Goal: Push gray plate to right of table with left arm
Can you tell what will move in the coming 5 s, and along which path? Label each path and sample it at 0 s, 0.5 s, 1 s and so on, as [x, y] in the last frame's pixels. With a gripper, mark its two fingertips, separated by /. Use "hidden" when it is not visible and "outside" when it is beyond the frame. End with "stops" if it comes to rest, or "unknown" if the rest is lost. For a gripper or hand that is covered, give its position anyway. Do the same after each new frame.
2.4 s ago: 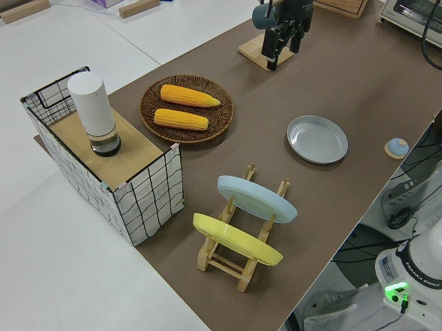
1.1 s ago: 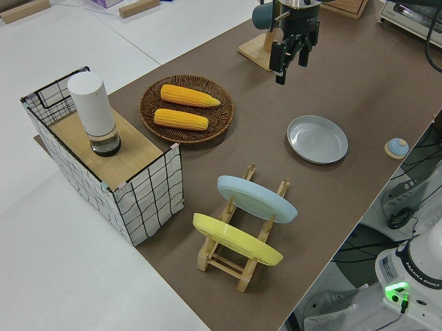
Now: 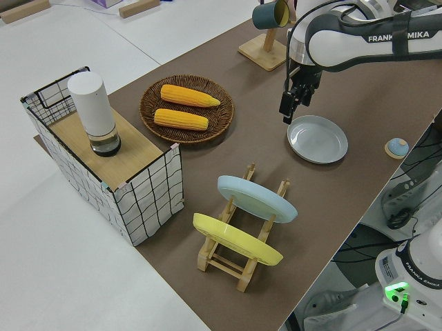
gray plate: [318, 139] [318, 139] [318, 139] [317, 139] [317, 138] [316, 135] [324, 124] [333, 112] [342, 100] [352, 90] [363, 81]
black robot gripper: [287, 123]/[305, 105] [290, 139]/[307, 121] [292, 155]/[309, 137] [295, 156]/[309, 140] [299, 157]/[309, 144] [302, 154]/[306, 148] [313, 144]/[315, 139] [326, 131]/[328, 126] [338, 118]/[340, 114] [350, 108]/[352, 104] [362, 98]/[364, 94]

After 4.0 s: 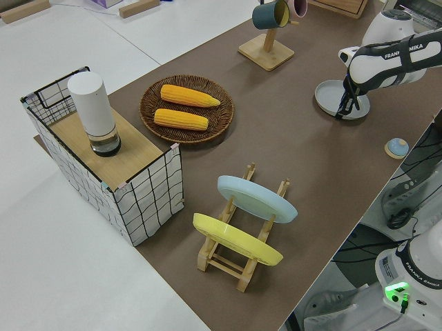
gray plate: [342, 100] [352, 90] [363, 81] [371, 74] [375, 71] [380, 68] stops
black robot gripper: [338, 118]/[340, 114] [350, 108]/[352, 104] [362, 98]/[364, 94] [372, 91]/[374, 86] [376, 90]/[378, 82] [380, 89]/[383, 79] [373, 86]/[377, 74] [360, 82]/[366, 69] [347, 79]/[355, 64] [310, 76]/[319, 62] [282, 80]/[297, 66]

